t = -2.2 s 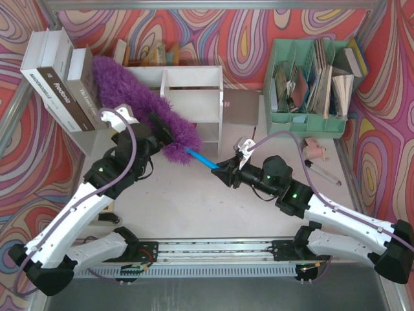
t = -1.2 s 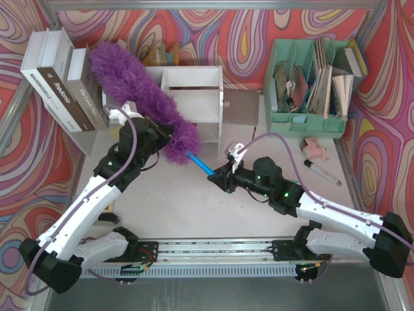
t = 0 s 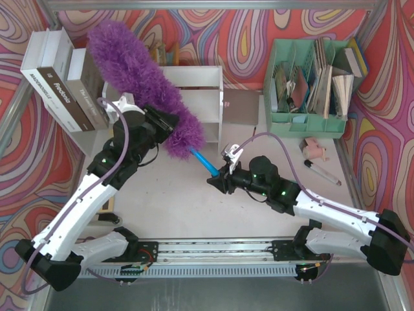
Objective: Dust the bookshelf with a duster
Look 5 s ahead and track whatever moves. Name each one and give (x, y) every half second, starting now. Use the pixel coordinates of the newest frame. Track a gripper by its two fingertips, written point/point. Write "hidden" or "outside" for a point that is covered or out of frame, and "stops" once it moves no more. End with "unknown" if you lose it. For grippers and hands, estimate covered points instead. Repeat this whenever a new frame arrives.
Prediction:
purple duster with blue handle: (147, 93) (155, 93) (161, 96) (157, 109) (161, 115) (154, 130) (165, 106) (160, 109) (148, 124) (137, 120) (127, 101)
robot's left gripper: (174, 121)/(179, 115) (157, 122)/(173, 107) (99, 124)/(120, 110) (75, 129)/(99, 113) (76, 129)/(100, 114) (78, 131)/(103, 115) (78, 131)/(102, 115) (77, 131)/(101, 115) (74, 134)/(98, 118) (65, 136)/(89, 119) (59, 138)/(83, 121)
robot's right gripper: (207, 180)/(210, 175) (214, 181)/(217, 176) (221, 187)/(225, 183) (215, 192)/(219, 187) (211, 196)/(215, 192) (204, 207)/(208, 204) (210, 199)/(214, 195) (204, 207)/(209, 203) (193, 217)/(197, 212) (185, 202)/(189, 197) (182, 204)/(186, 199)

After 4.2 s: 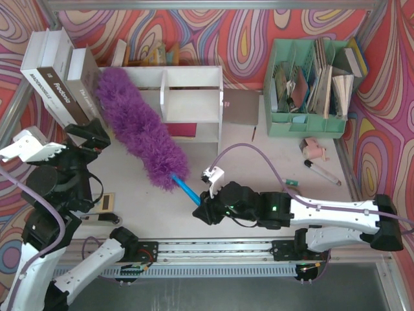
purple duster with blue handle: (142, 131) (132, 112) (123, 93) (108, 73) (91, 72) (73, 71) (65, 73) (71, 80) (63, 94) (70, 143) (83, 159)
brown and white Fredonia book: (65, 81) (65, 81) (65, 81) (65, 81) (63, 81) (60, 81) (56, 81) (49, 81) stops
white book with black lettering: (50, 83) (50, 83) (50, 83) (50, 83) (48, 83) (46, 84) (42, 84) (34, 84) stops
robot's left gripper: (71, 135)/(95, 118) (61, 137)/(84, 120) (58, 138)/(82, 121) (51, 140)/(76, 122) (34, 145)/(58, 127) stops
robot's right gripper: (193, 213)/(198, 209) (176, 202)/(180, 197) (186, 200)/(191, 195) (176, 184)/(180, 178) (151, 168)/(156, 162) (154, 153)/(160, 148) (148, 178)/(152, 172) (158, 177)/(163, 171) (154, 187)/(158, 180) (163, 210)/(166, 203) (161, 218)/(164, 212)

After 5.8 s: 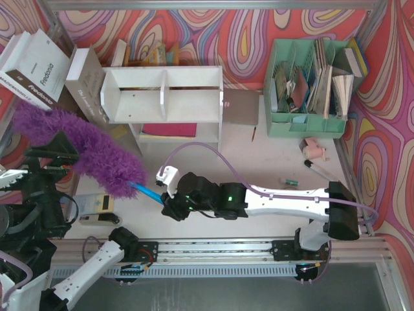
purple duster with blue handle: (85, 152) (98, 165) (114, 166) (121, 159) (123, 156) (126, 156) (115, 160) (127, 159) (126, 164) (125, 168) (130, 163)
robot's left gripper: (36, 149)/(60, 131) (37, 149)/(61, 131) (37, 149)/(61, 131) (38, 149)/(62, 131) (39, 151)/(64, 133) (40, 152)/(64, 133) (42, 153)/(66, 134) (45, 152)/(70, 133) stops
robot's right gripper: (163, 211)/(166, 205) (170, 220)/(173, 215) (175, 215)/(178, 210) (178, 213)/(182, 209) (173, 213)/(177, 208) (175, 211)/(179, 207) (168, 213)/(171, 208) (175, 213)/(179, 209) (166, 211)/(169, 207) (172, 218)/(175, 214) (176, 217)/(180, 213)

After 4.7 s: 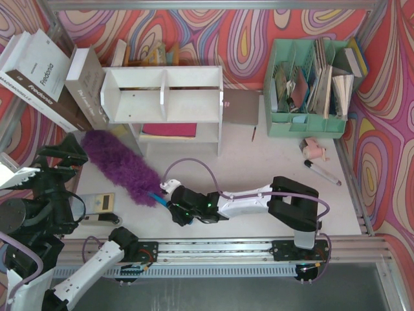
purple duster with blue handle: (124, 170) (132, 161) (135, 158) (141, 153) (159, 143) (169, 130) (165, 130) (154, 110) (161, 119) (150, 127) (163, 118)
robot's left gripper: (45, 152)/(70, 133) (48, 152)/(73, 133) (50, 151)/(74, 133) (53, 149)/(79, 131) (56, 145)/(82, 128) (58, 145)/(84, 127) (56, 146)/(82, 128) (58, 147)/(83, 129) (56, 149)/(81, 131) (59, 148)/(84, 131) (61, 148)/(86, 130)
robot's right gripper: (174, 219)/(177, 215) (172, 213)/(176, 209) (181, 217)/(185, 213) (199, 215)/(203, 210) (226, 208)/(230, 202) (233, 199)/(238, 194) (216, 197)/(221, 193) (203, 186)/(208, 182) (208, 194)/(213, 190) (199, 199)/(204, 195) (212, 191)/(217, 187)

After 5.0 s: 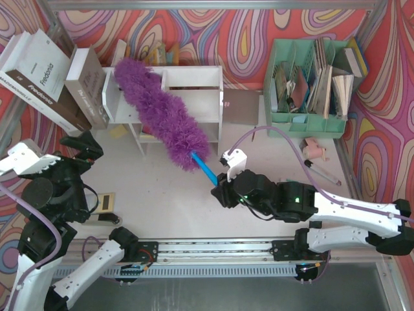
purple duster with blue handle: (164, 117) (149, 124) (164, 112) (150, 124) (154, 122) (165, 98) (173, 93) (173, 98) (179, 96) (188, 105) (195, 115)
robot's left gripper: (61, 148)/(86, 130) (65, 148)/(90, 131) (68, 149)/(94, 133) (64, 151)/(90, 135) (63, 152)/(89, 135) (65, 151)/(91, 134) (65, 150)/(91, 134) (66, 151)/(93, 135) (67, 152)/(93, 135) (68, 151)/(95, 135) (71, 149)/(98, 133)
robot's right gripper: (212, 191)/(218, 187) (198, 196)/(203, 192) (211, 189)/(217, 185) (201, 196)/(206, 191) (211, 192)/(216, 188) (207, 188)/(212, 183) (210, 189)/(216, 185) (203, 204)/(209, 199) (222, 189)/(228, 185) (246, 197)/(252, 194) (244, 203)/(249, 200)

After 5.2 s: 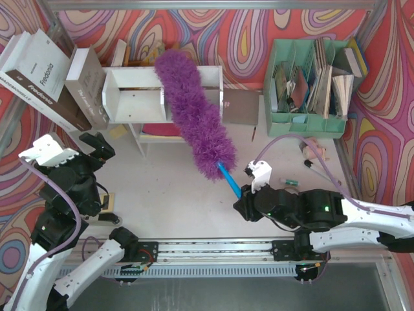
purple duster with blue handle: (197, 118) (200, 126) (197, 133) (200, 124) (202, 119) (201, 127) (201, 126) (203, 126) (208, 116) (228, 97) (246, 90)
robot's left gripper: (71, 149)/(98, 133) (72, 149)/(98, 133) (72, 149)/(99, 133) (74, 150)/(101, 134) (77, 150)/(104, 135) (98, 149)/(128, 145) (109, 151)/(138, 151) (109, 152)/(138, 151) (102, 154)/(131, 151) stops
robot's right gripper: (235, 206)/(240, 202) (251, 210)/(256, 207) (230, 209)/(235, 205) (245, 198)/(251, 196) (226, 211)/(232, 207) (244, 206)/(250, 203) (233, 207)/(238, 203) (245, 204)/(251, 201) (239, 202)/(245, 199) (255, 189)/(260, 187) (260, 185)/(266, 184)

